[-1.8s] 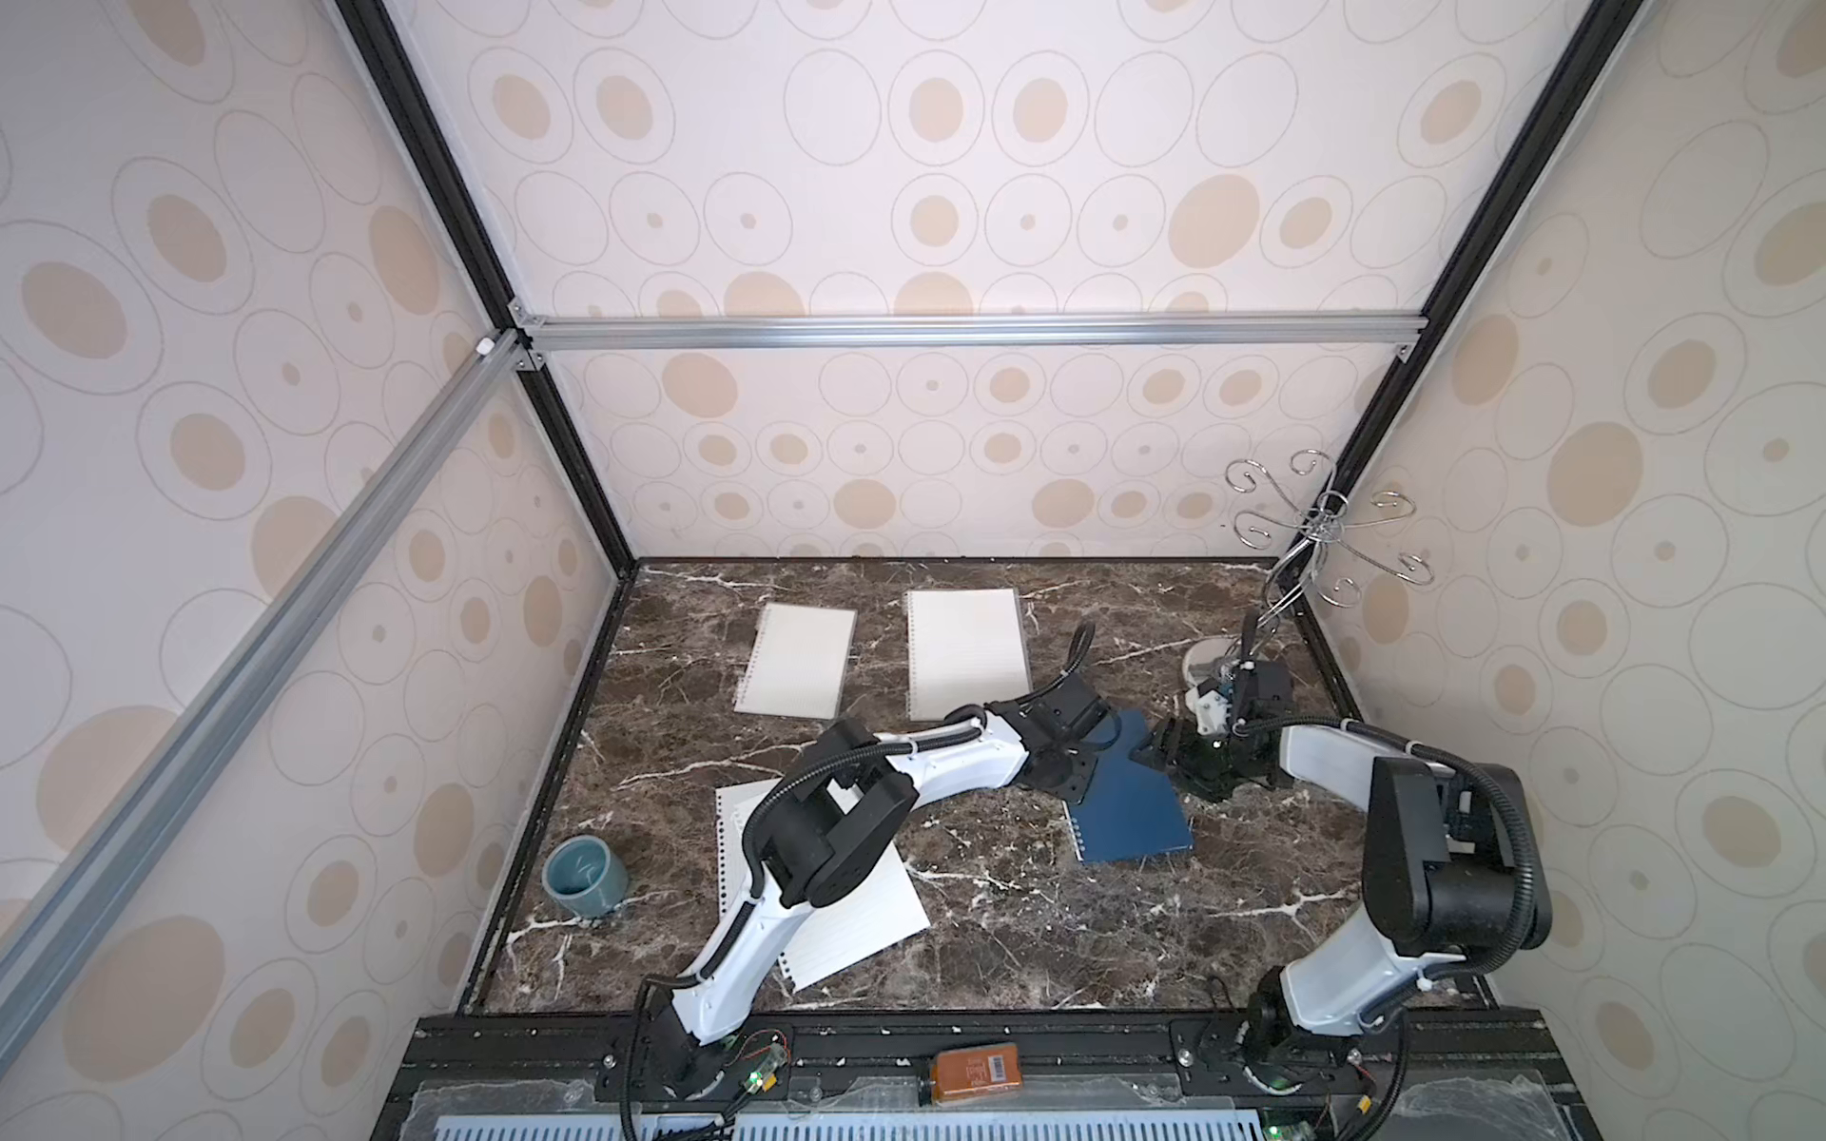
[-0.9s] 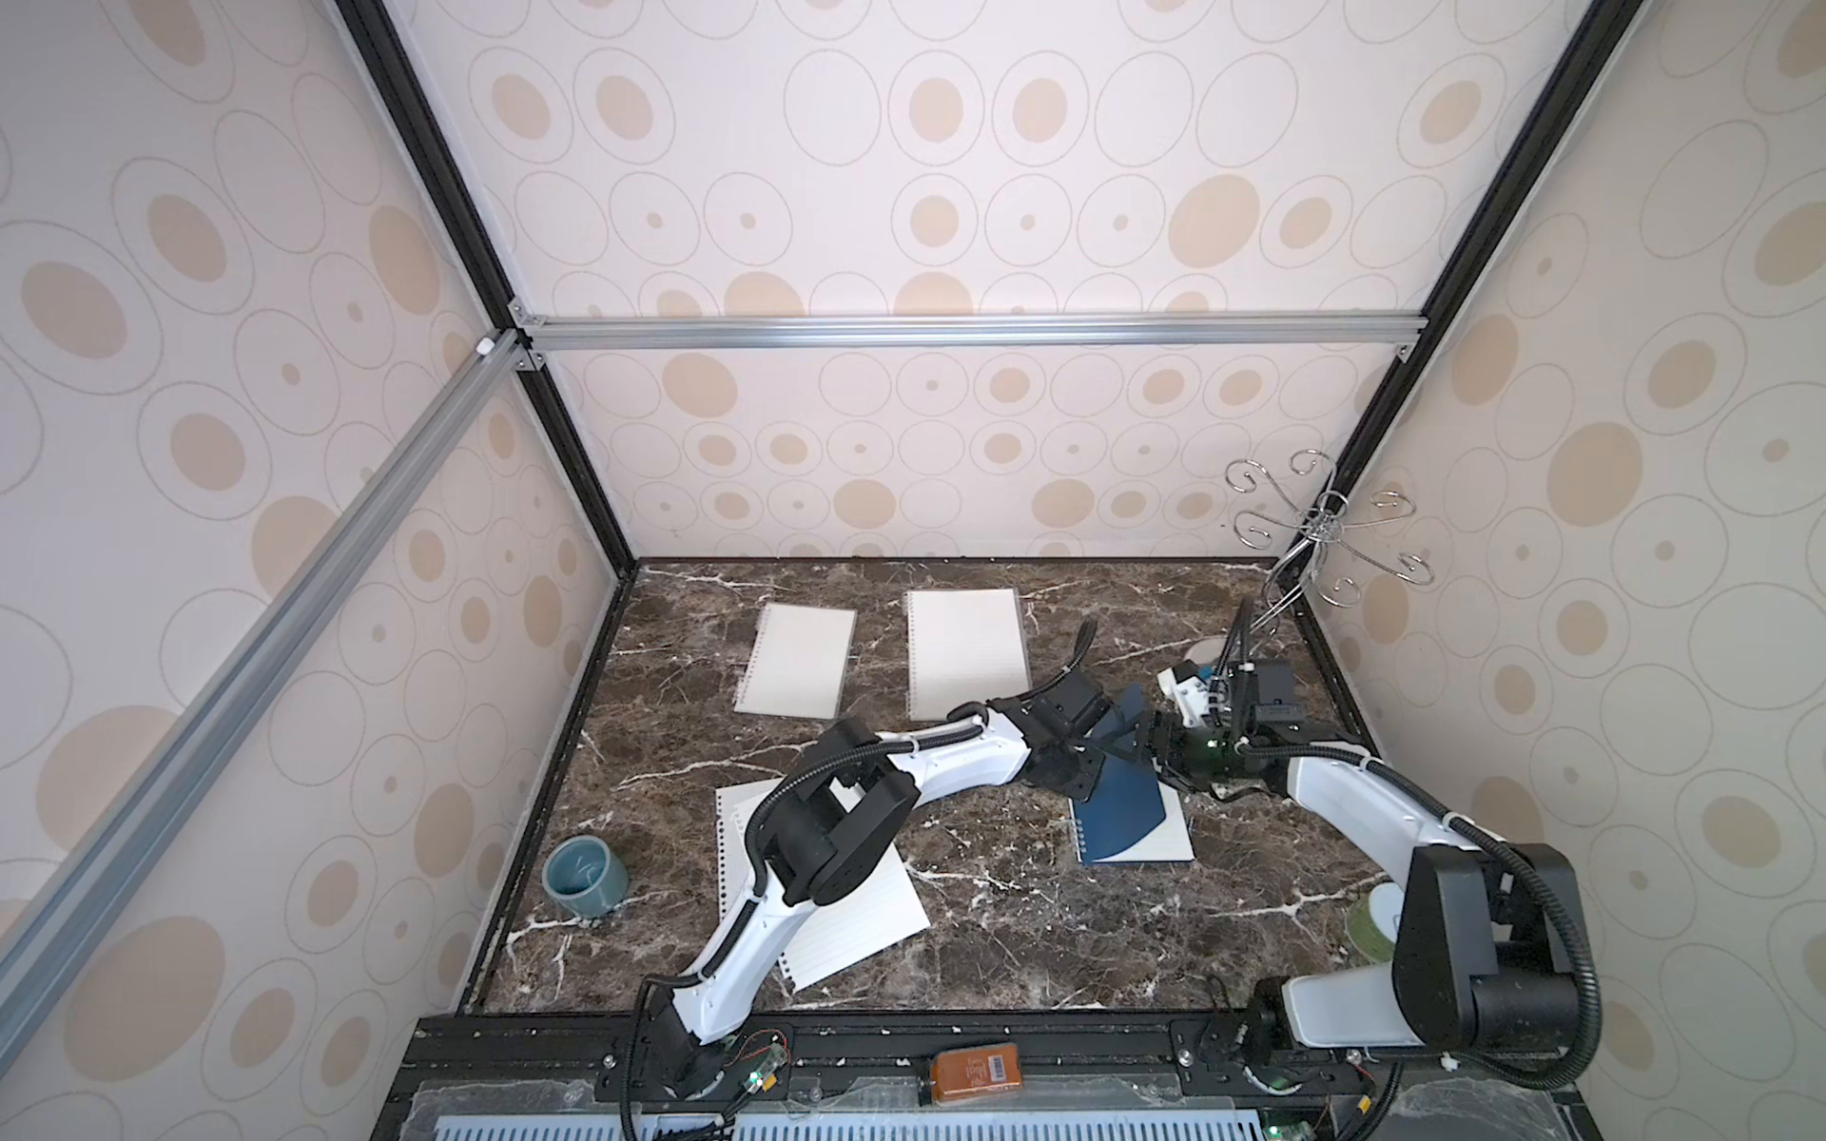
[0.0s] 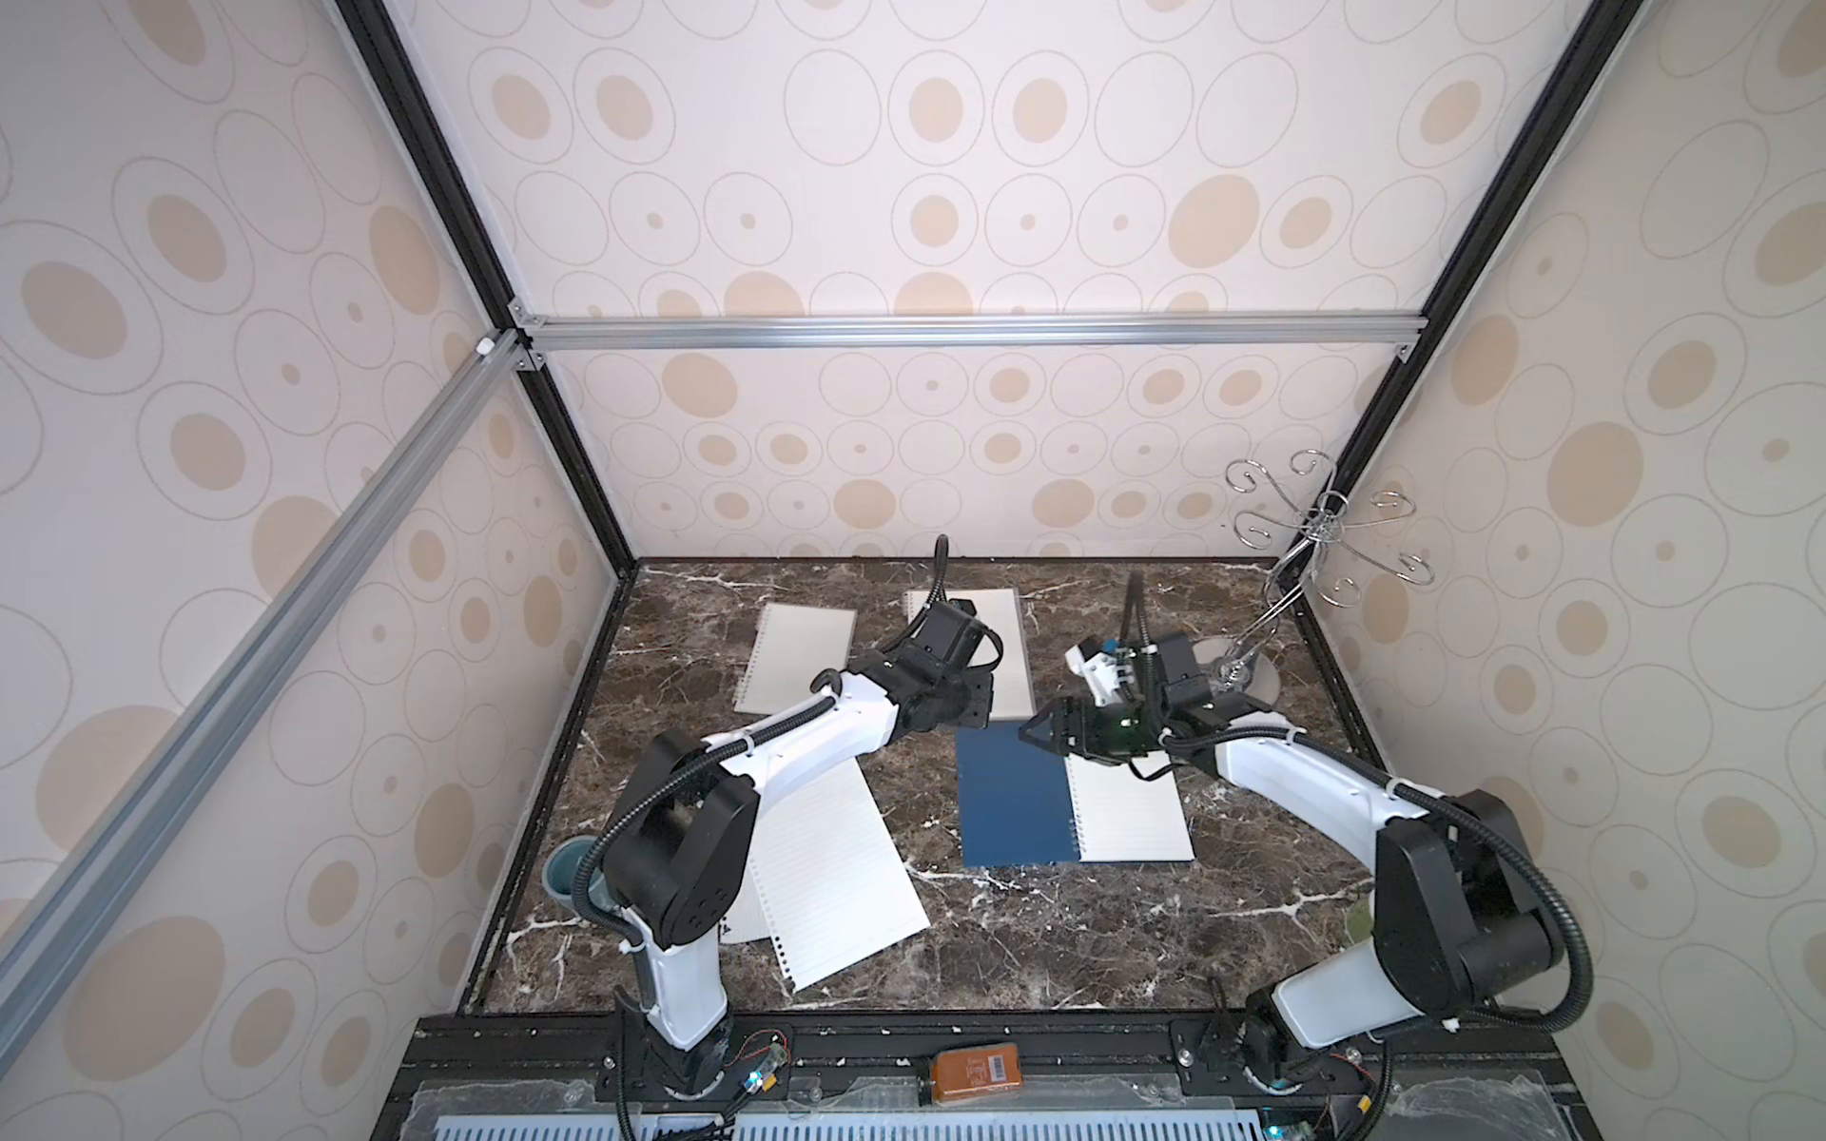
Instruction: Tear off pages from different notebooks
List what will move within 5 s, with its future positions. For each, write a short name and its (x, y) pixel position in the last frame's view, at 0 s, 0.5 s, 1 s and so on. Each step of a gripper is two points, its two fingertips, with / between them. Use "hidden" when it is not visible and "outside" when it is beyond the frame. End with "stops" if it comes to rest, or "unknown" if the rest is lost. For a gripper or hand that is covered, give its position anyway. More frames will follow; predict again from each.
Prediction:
left gripper: (970, 725)/(976, 713) (1070, 787)/(1076, 776) stops
right gripper: (1019, 727)/(1021, 736) (1138, 733)/(1138, 745) (1135, 738)/(1137, 749) (1133, 742)/(1136, 753) (1133, 742)/(1136, 753) (1136, 745)/(1138, 756) (1133, 747)/(1136, 759) stops

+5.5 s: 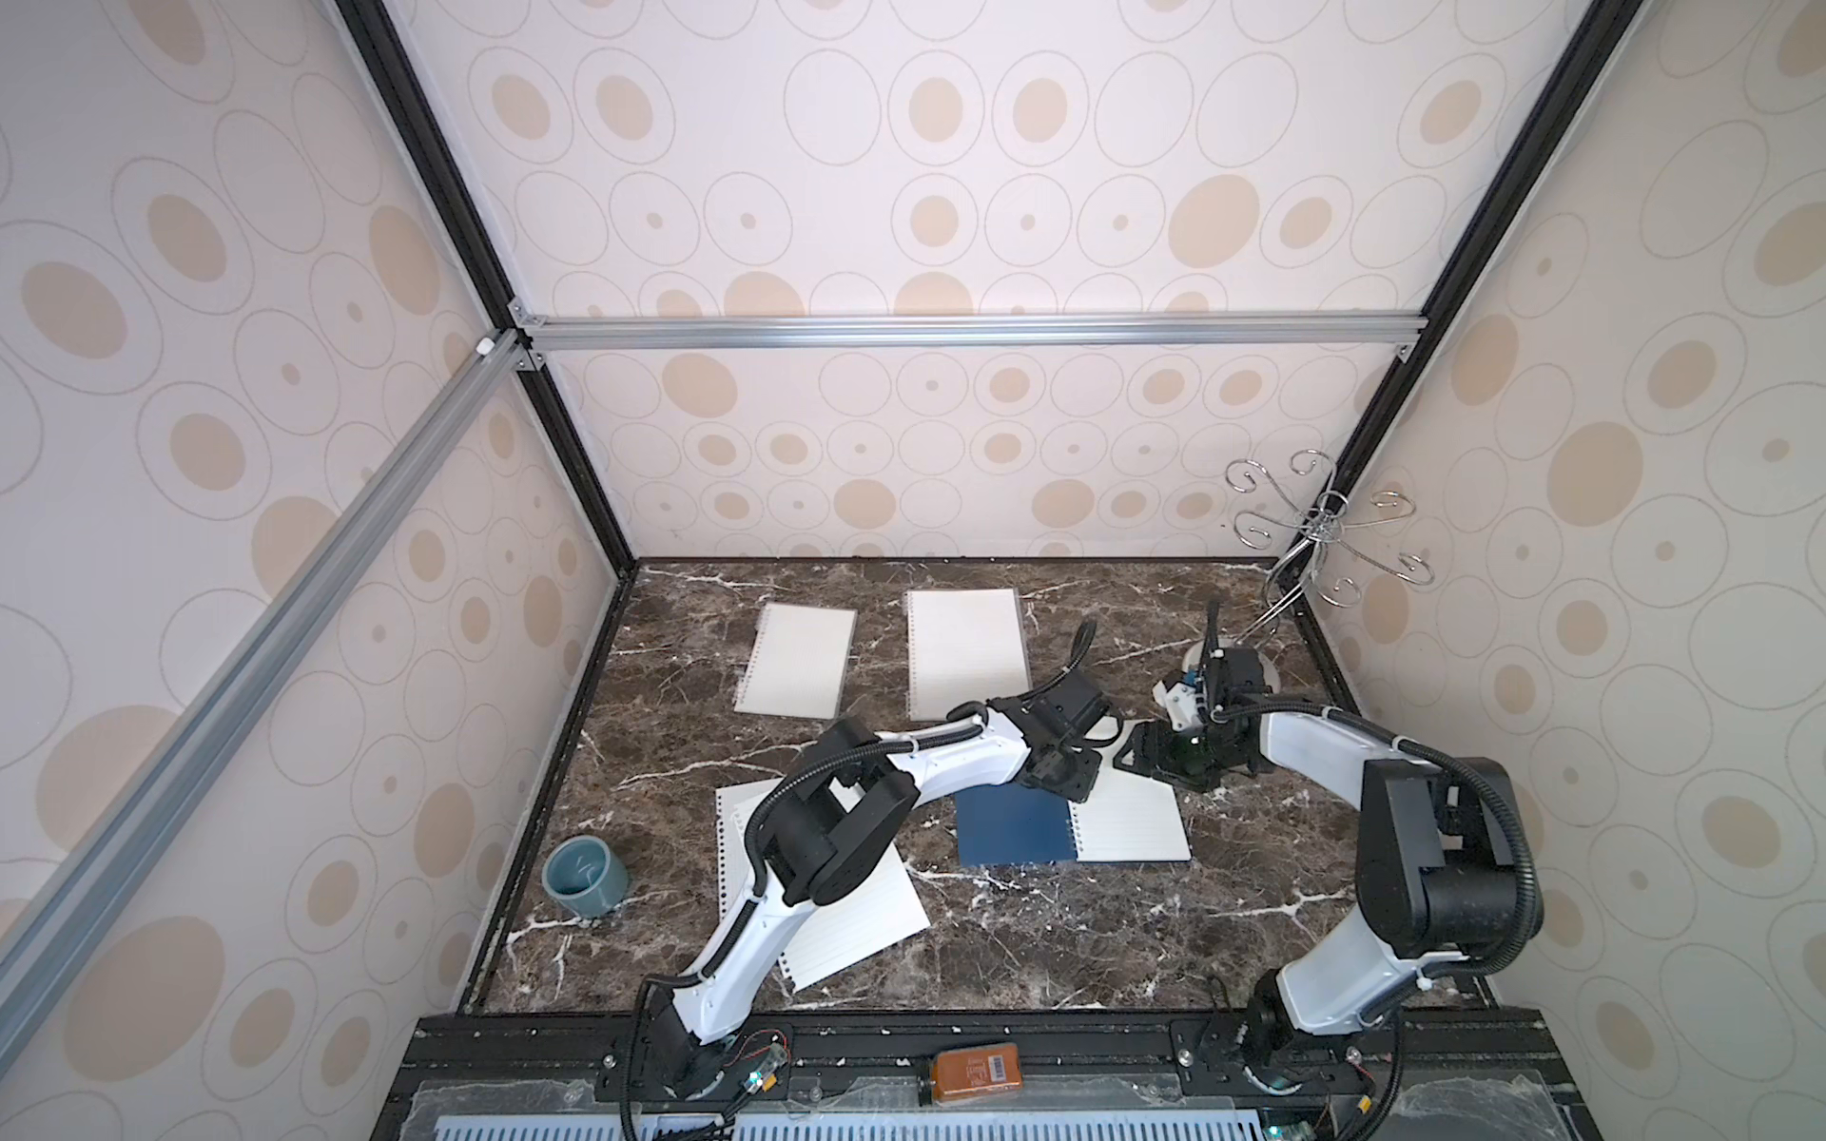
blue-covered spiral notebook: (1070, 787) (1070, 787) (1070, 787) (1069, 787) (1068, 787) (1067, 787) (1066, 786) (1062, 782) (1052, 780) (1035, 775) (1012, 768)
left gripper: (1078, 796)/(1084, 784) (1078, 796)/(1084, 784) (1078, 796)/(1084, 784) (1075, 796)/(1081, 784) (1071, 796)/(1077, 784) (1067, 799)/(1073, 787) (1060, 799)/(1066, 788) (1049, 794)/(1055, 783) (1043, 793)/(1049, 782) (1036, 790)/(1042, 778) (1024, 782)/(1030, 771)
right gripper: (1116, 756)/(1118, 767) (1113, 745)/(1116, 756) (1136, 739)/(1138, 750) (1131, 763)/(1132, 776) (1126, 786)/(1126, 802) (1116, 793)/(1116, 812) (1102, 784)/(1103, 805) (1090, 768)/(1092, 793) (1079, 764)/(1082, 788) (1065, 761)/(1068, 780) (1048, 754)/(1051, 771)

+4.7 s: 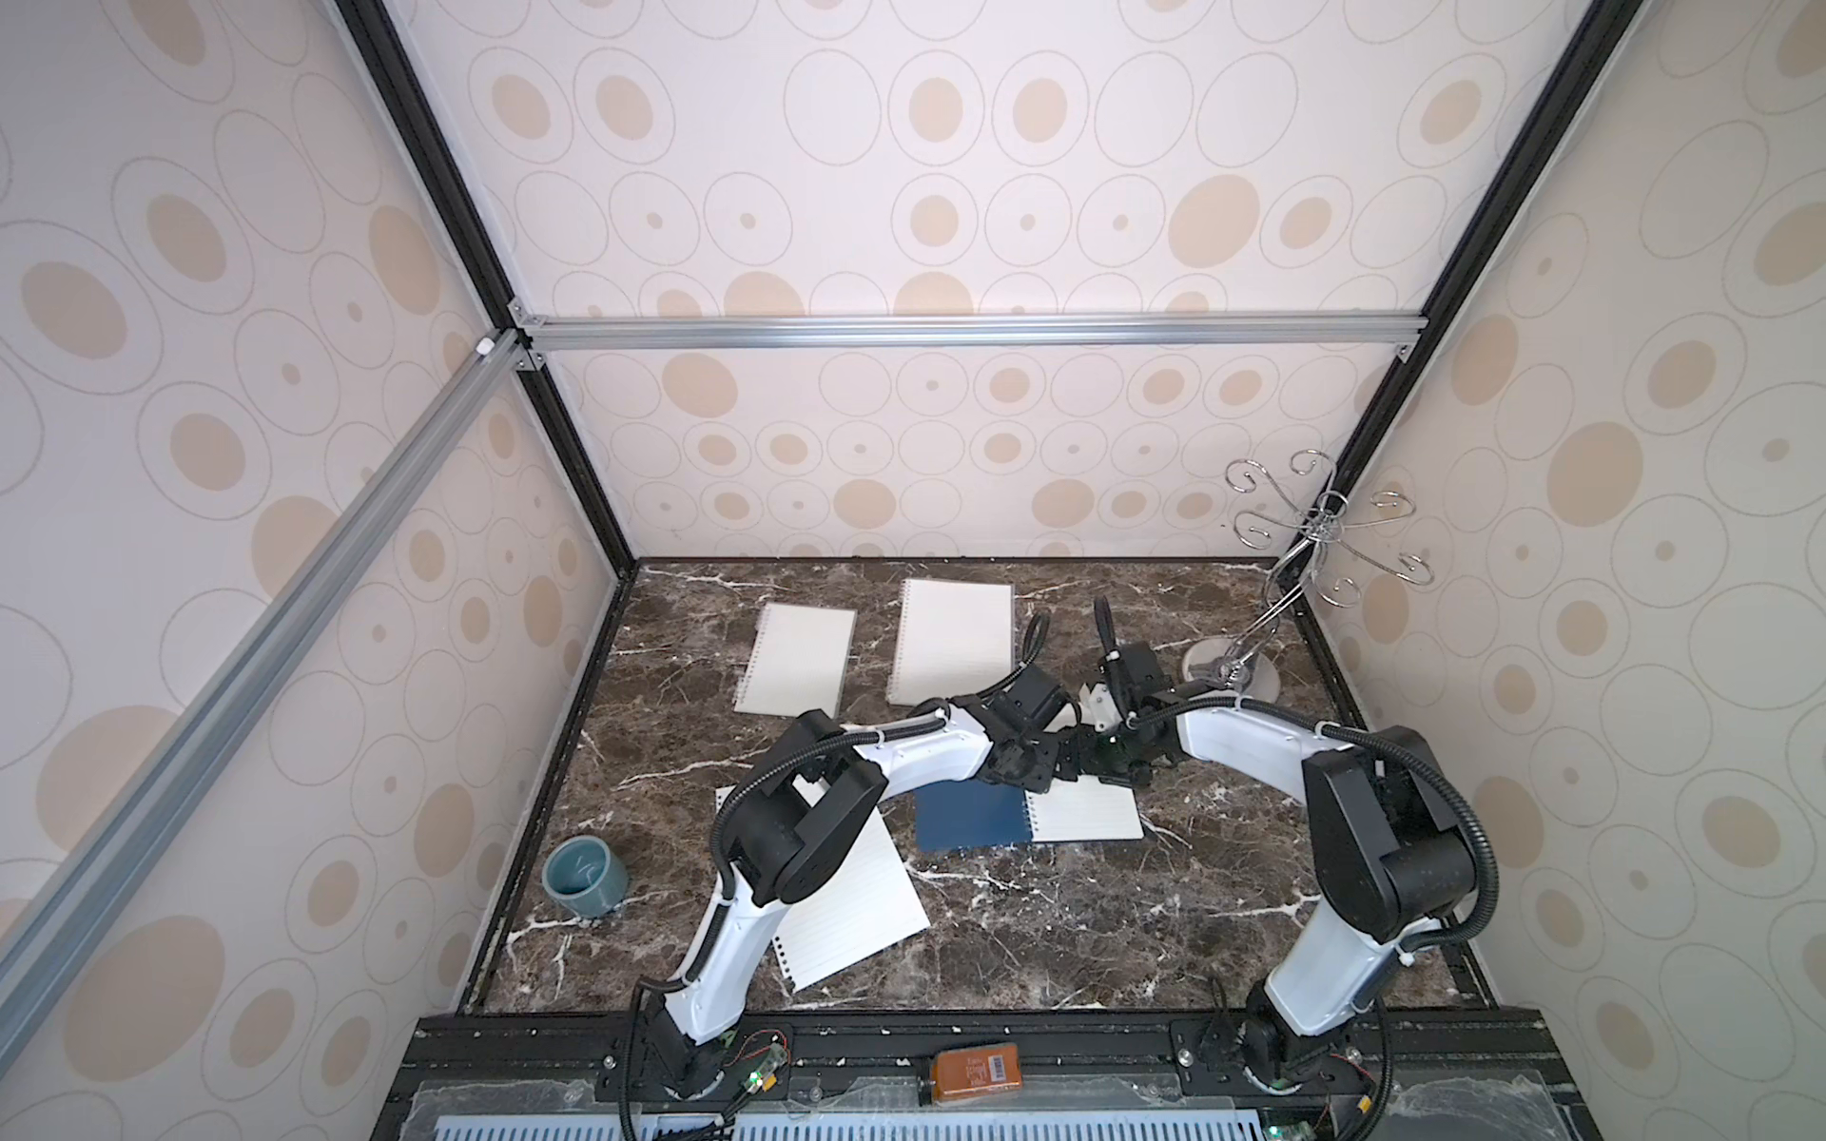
blue-covered spiral notebook: (1027, 773) (1001, 764) (1001, 764) (1001, 764) (1001, 764) (998, 764) (990, 763) stops
left gripper: (1033, 787)/(1038, 776) (1019, 779)/(1024, 767) (1073, 756)/(1078, 745) (1084, 770)/(1091, 759) (1095, 784)/(1103, 773) (1096, 793)/(1105, 782) (1083, 793)/(1091, 782) (1069, 793)/(1078, 782) (1064, 793)/(1073, 782) stops
right gripper: (1059, 759)/(1061, 776) (1041, 750)/(1044, 767) (1090, 730)/(1093, 747) (1109, 737)/(1110, 754) (1127, 743)/(1128, 761) (1133, 746)/(1133, 762) (1120, 742)/(1120, 757) (1107, 738)/(1107, 752) (1094, 733)/(1094, 747) stops

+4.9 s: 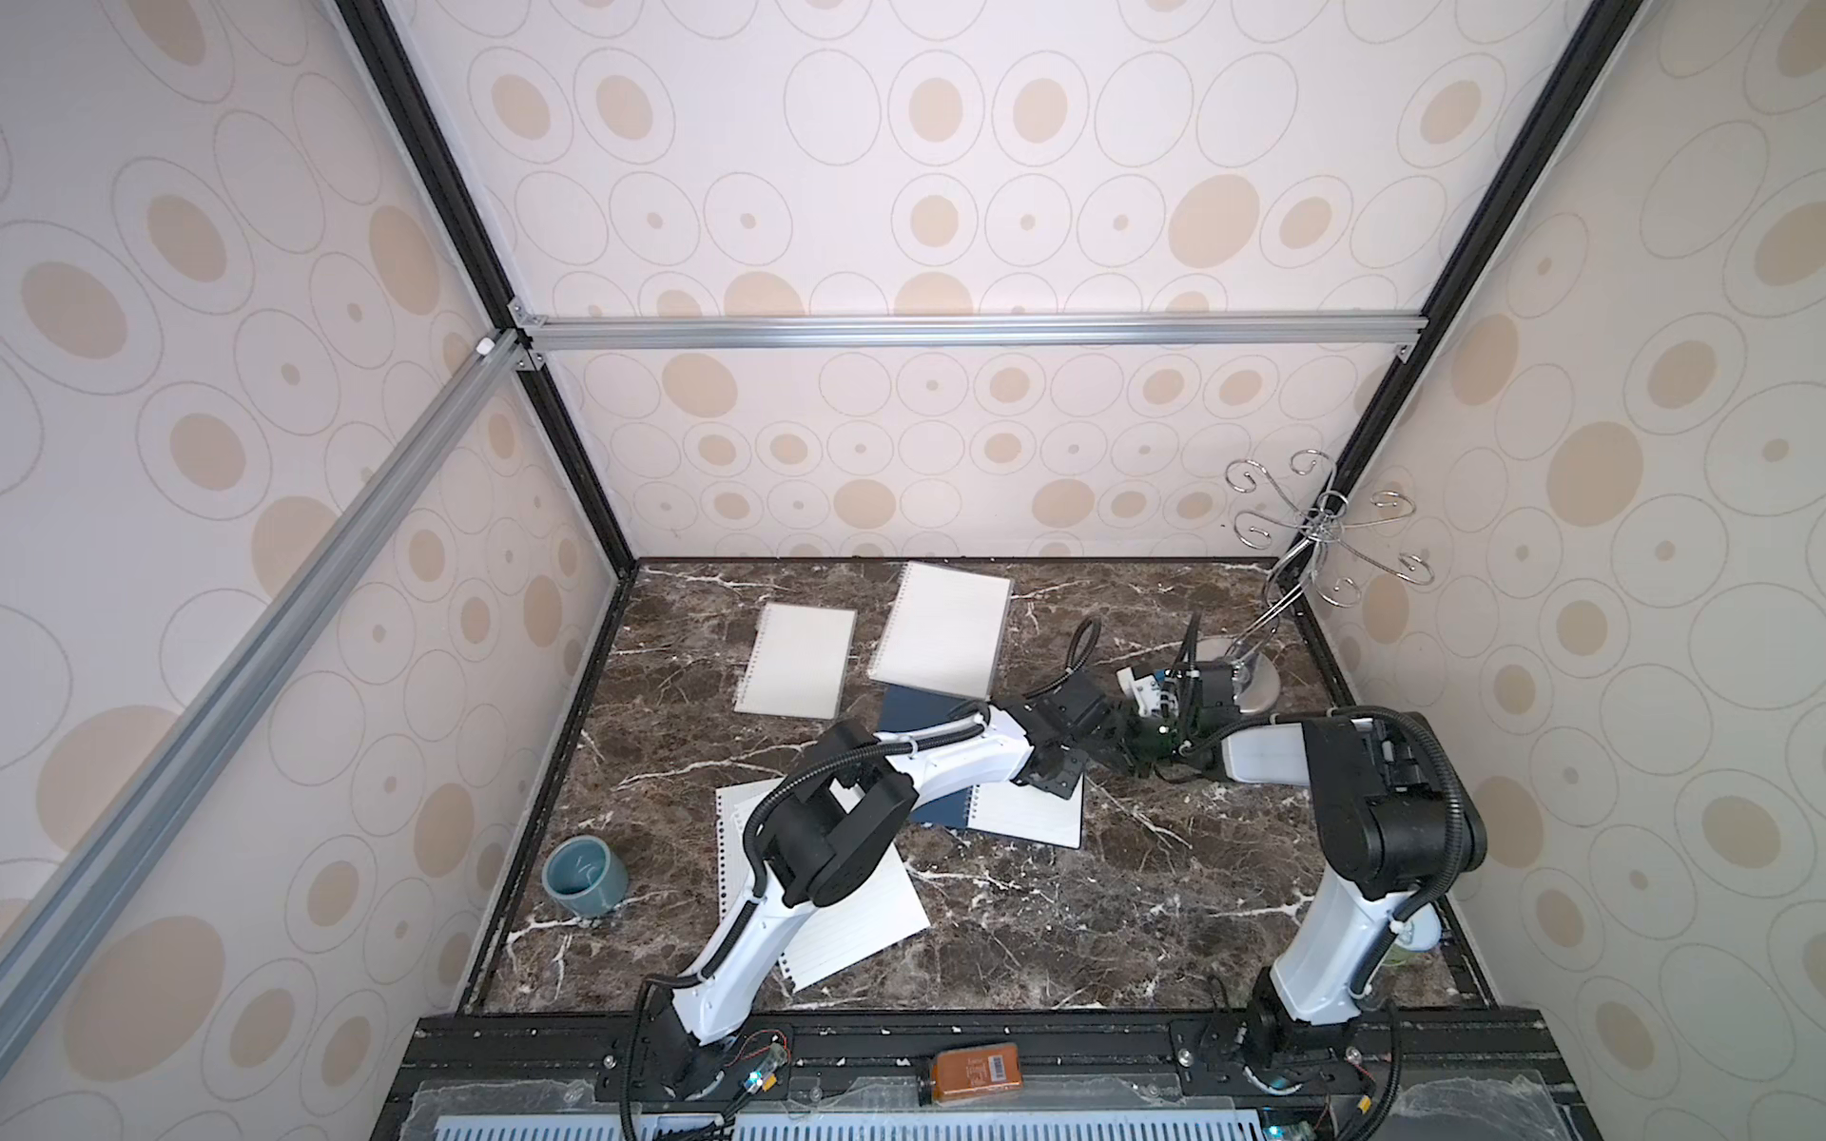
left gripper: (1061, 793)/(1070, 782) (1031, 789)/(1037, 778) (1029, 794)/(1036, 782) (1046, 805)/(1055, 791) (1052, 811)/(1060, 797) (1054, 815)/(1062, 803) (1053, 818)/(1062, 807) (1042, 816)/(1050, 805) (1031, 814)/(1037, 803) (1024, 806)/(1030, 795) (1024, 790)/(1030, 779)
right gripper: (1084, 733)/(1084, 747) (1064, 729)/(1076, 751) (1058, 727)/(1074, 756) (1063, 727)/(1075, 761) (1067, 729)/(1076, 762) (1070, 731)/(1076, 762) (1071, 734)/(1075, 762) (1063, 740)/(1070, 764) (1055, 747)/(1065, 766) stops

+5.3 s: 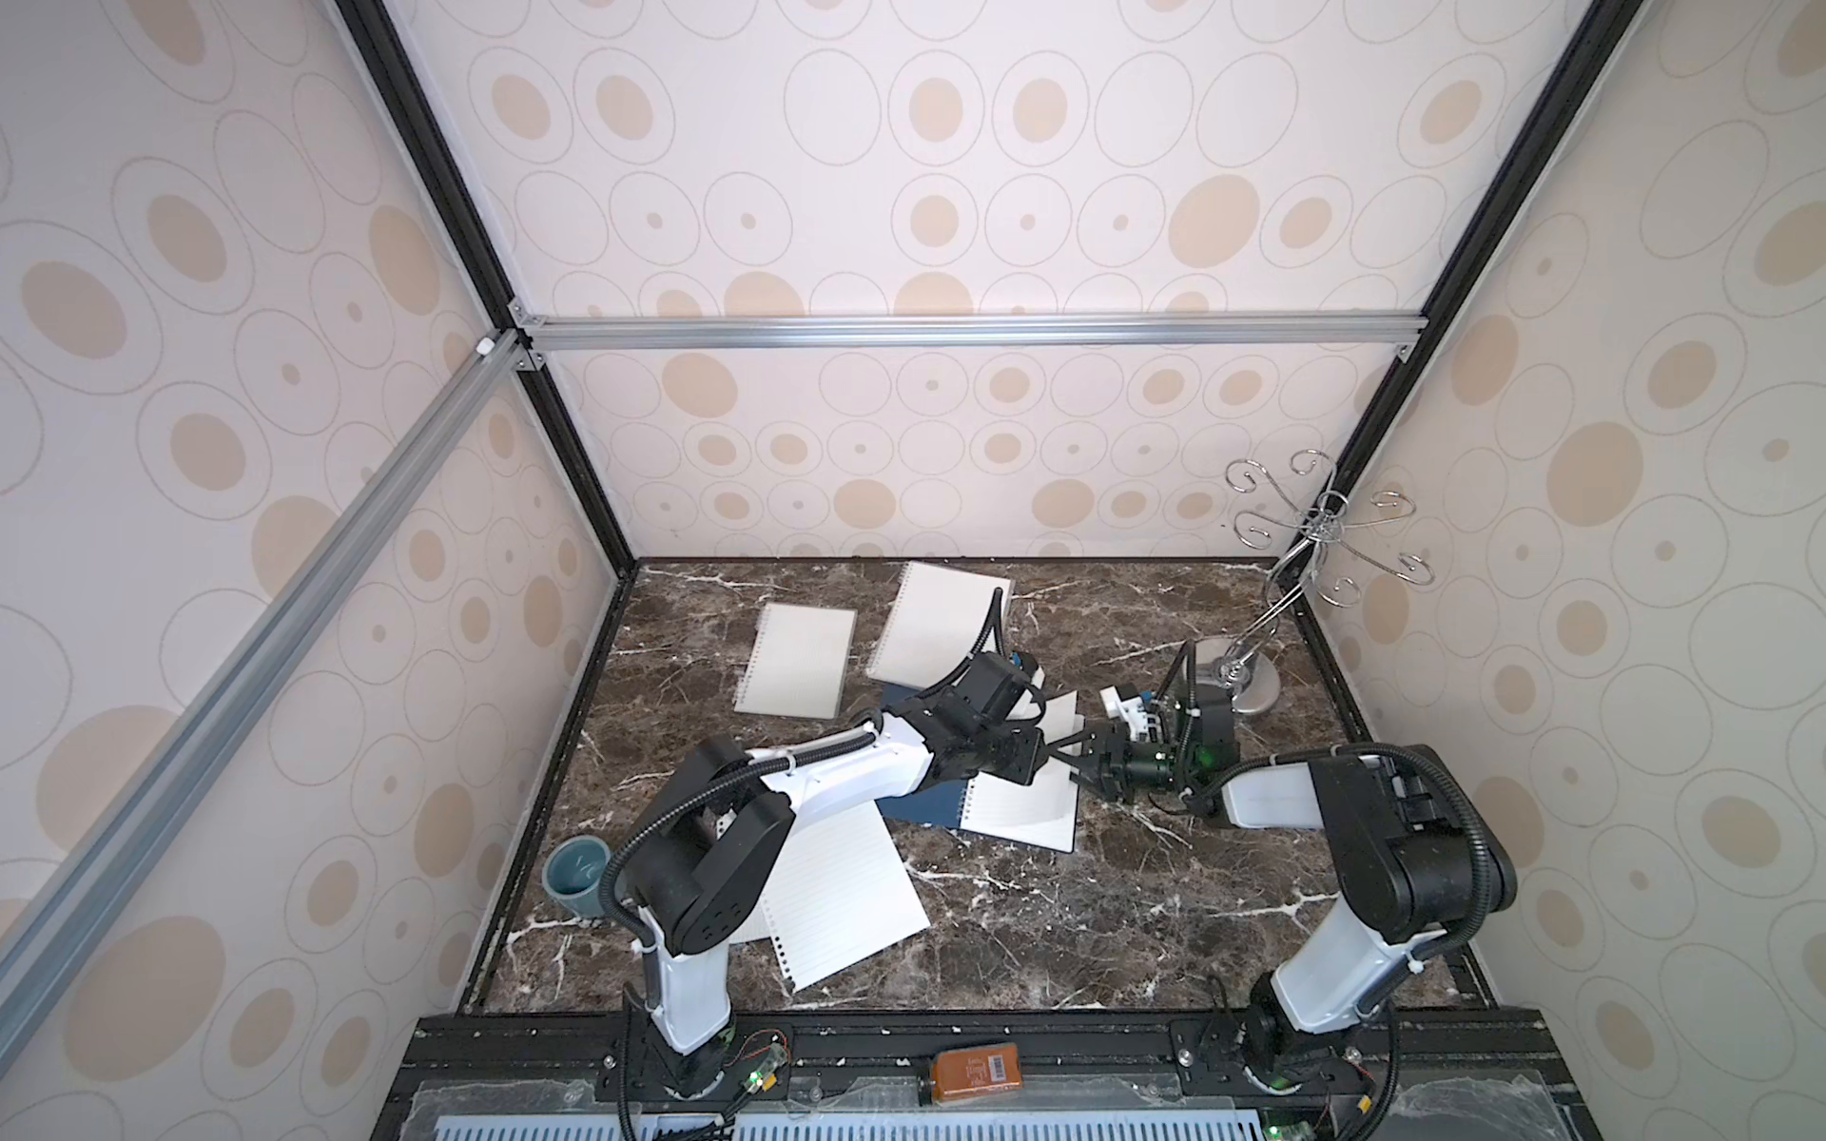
left gripper: (1024, 782)/(1030, 770) (1041, 796)/(1050, 782) (1049, 808)/(1057, 794) (1048, 817)/(1057, 802) (1041, 818)/(1049, 804) (1049, 817)/(1058, 803) (1045, 826)/(1054, 811) stops

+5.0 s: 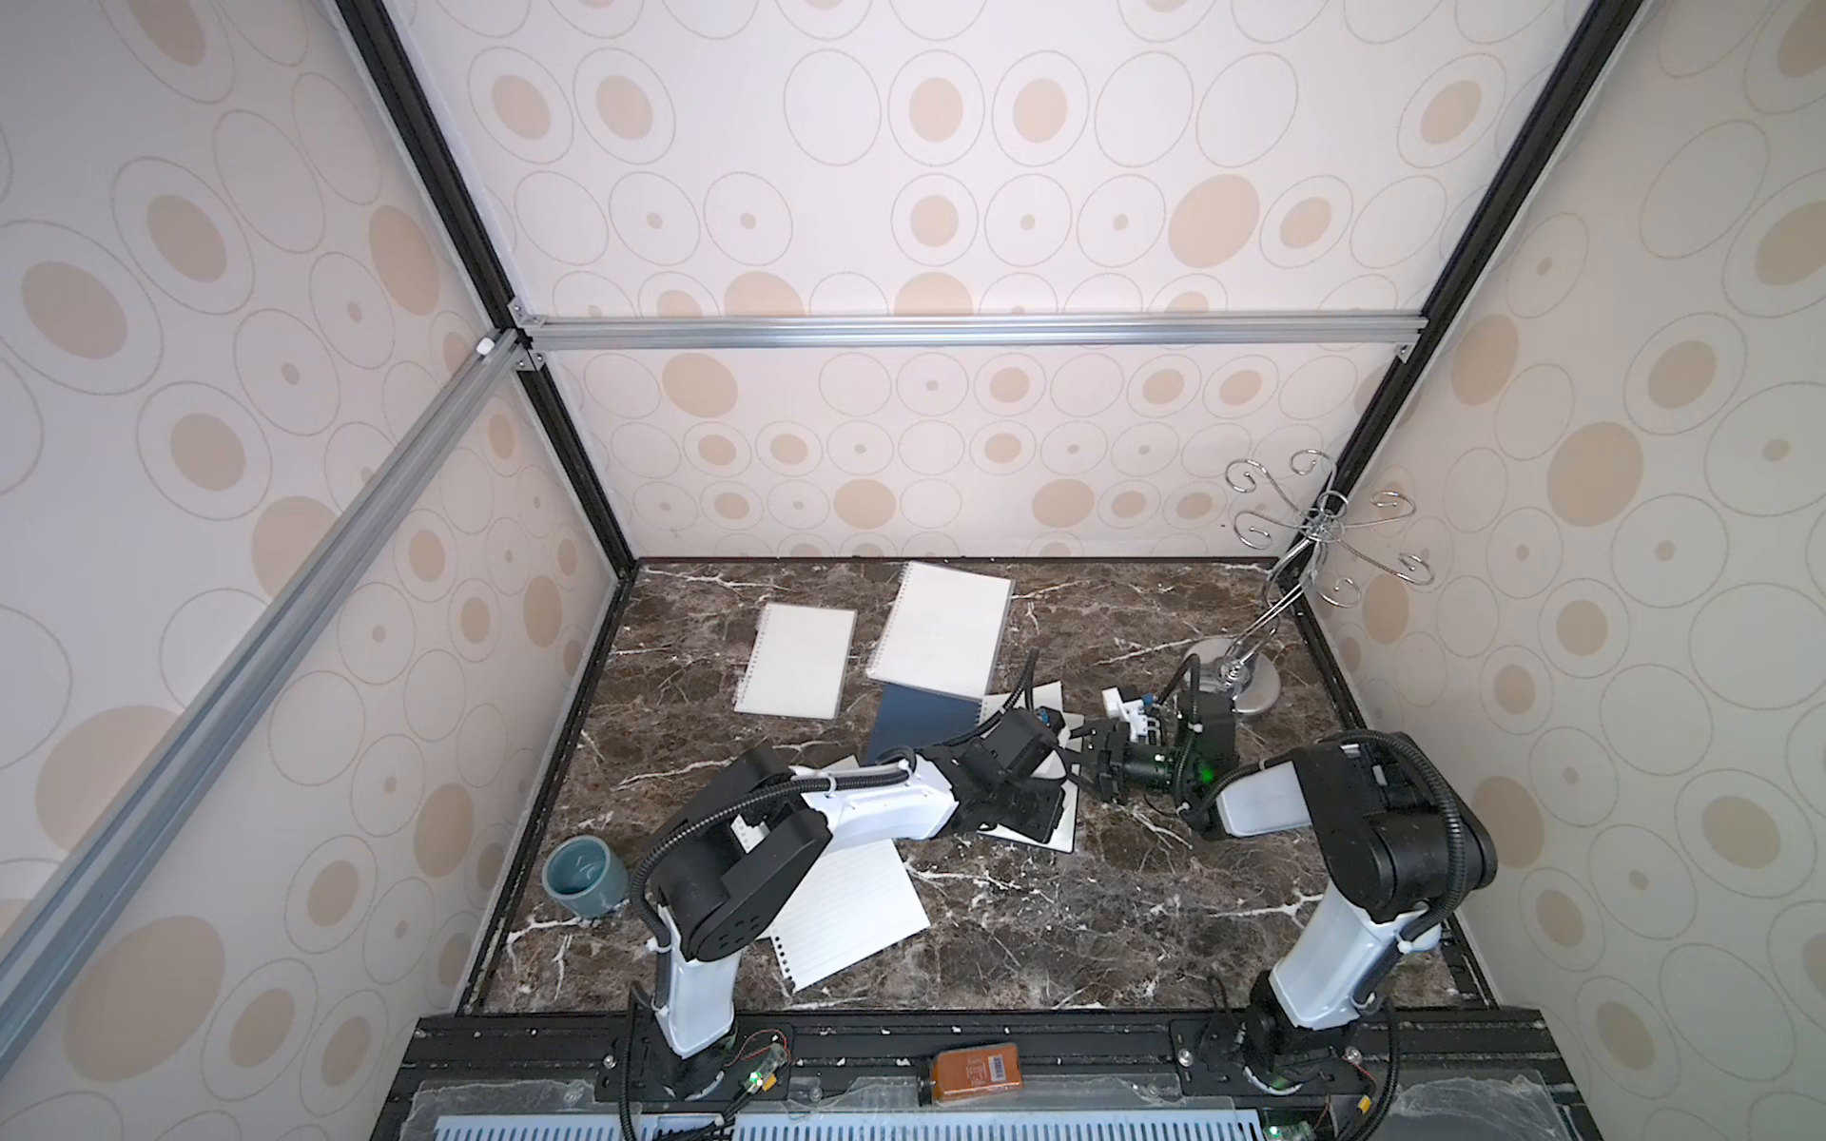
left gripper: (1044, 833)/(1053, 819) (1049, 831)/(1057, 816) (1053, 829)/(1062, 814) (1055, 832)/(1063, 818) (1053, 842)/(1062, 828) (1056, 842)/(1065, 828) (1058, 832)/(1067, 821) (1050, 824)/(1058, 813) (1021, 796)/(1030, 784) stops
right gripper: (1064, 736)/(1070, 759) (1069, 738)/(1073, 760) (1073, 740)/(1076, 761) (1075, 742)/(1078, 762) (1073, 742)/(1078, 762) (1079, 745)/(1081, 765) (1090, 748)/(1093, 768) (1087, 763)/(1092, 780) (1061, 807)/(1076, 825) stops

